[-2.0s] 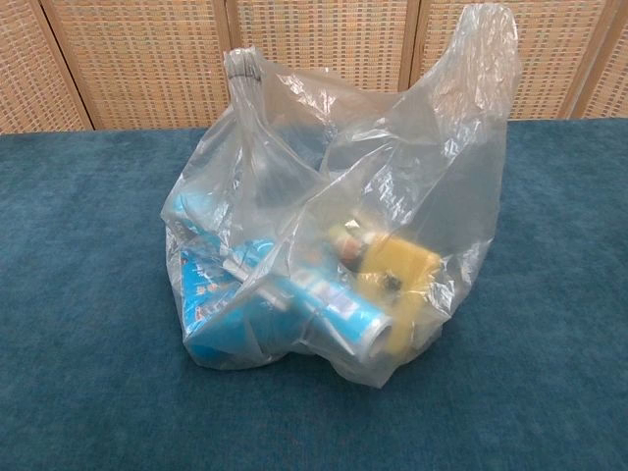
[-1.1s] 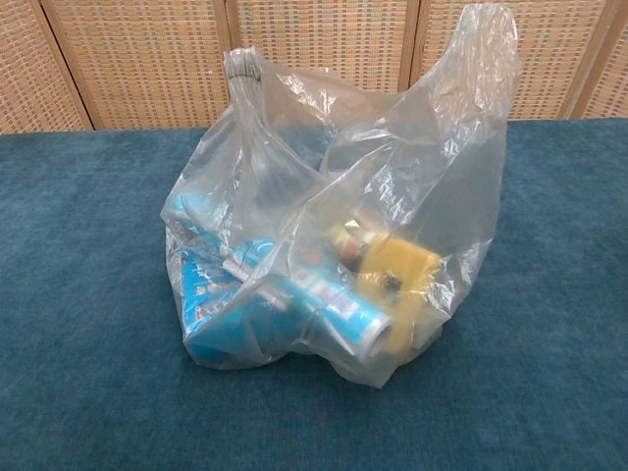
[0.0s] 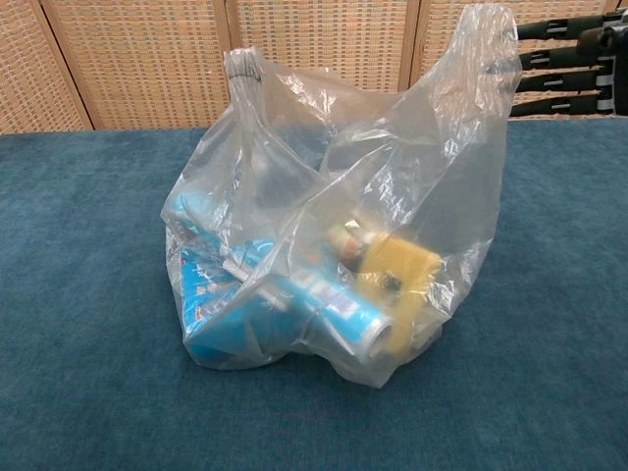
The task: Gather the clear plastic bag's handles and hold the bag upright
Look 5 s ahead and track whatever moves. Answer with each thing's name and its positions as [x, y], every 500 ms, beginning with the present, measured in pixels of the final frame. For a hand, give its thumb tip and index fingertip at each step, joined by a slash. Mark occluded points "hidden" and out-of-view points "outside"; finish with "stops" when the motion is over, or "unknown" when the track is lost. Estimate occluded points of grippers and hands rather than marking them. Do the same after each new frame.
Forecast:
clear plastic bag with groceries: [339, 222] [339, 222] [331, 221] [322, 219] [316, 217] [308, 215] stops
right robot hand: [580, 41]/[495, 36] [550, 49]/[460, 47] [472, 57]/[393, 53] [414, 50]/[349, 43] [386, 19]/[329, 14] [368, 0]/[314, 0] outside outside outside [316, 0]/[251, 0] [319, 0]/[254, 0]
left robot hand: outside outside outside outside outside outside outside outside outside [148, 126]/[128, 0] [190, 126]/[172, 0]

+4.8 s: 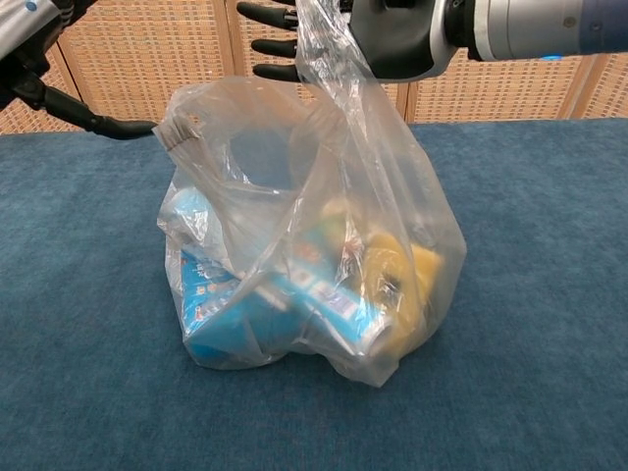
clear plastic bag with groceries: [302, 217] [306, 217] [308, 216] [308, 214] [292, 205] [278, 198] [270, 198] [269, 202] [268, 207] stops
right robot hand: [317, 0]/[252, 0] [321, 0]/[256, 0] [337, 0]/[274, 2] [347, 0]/[286, 6] outside outside outside [255, 0]/[176, 0] [245, 0]/[165, 1] [237, 2]/[162, 5] [225, 0]/[162, 8]
left robot hand: [163, 127]/[145, 0] [231, 126]/[211, 0] [243, 74]/[211, 0] [251, 20]/[201, 0] outside outside outside outside outside outside outside

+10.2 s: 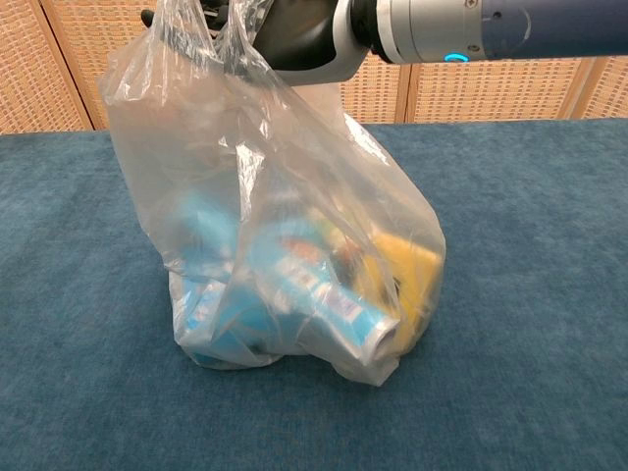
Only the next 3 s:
clear plastic bag with groceries: [268, 196] [267, 194] [266, 190] [266, 184] [280, 185] [294, 180] [299, 176]

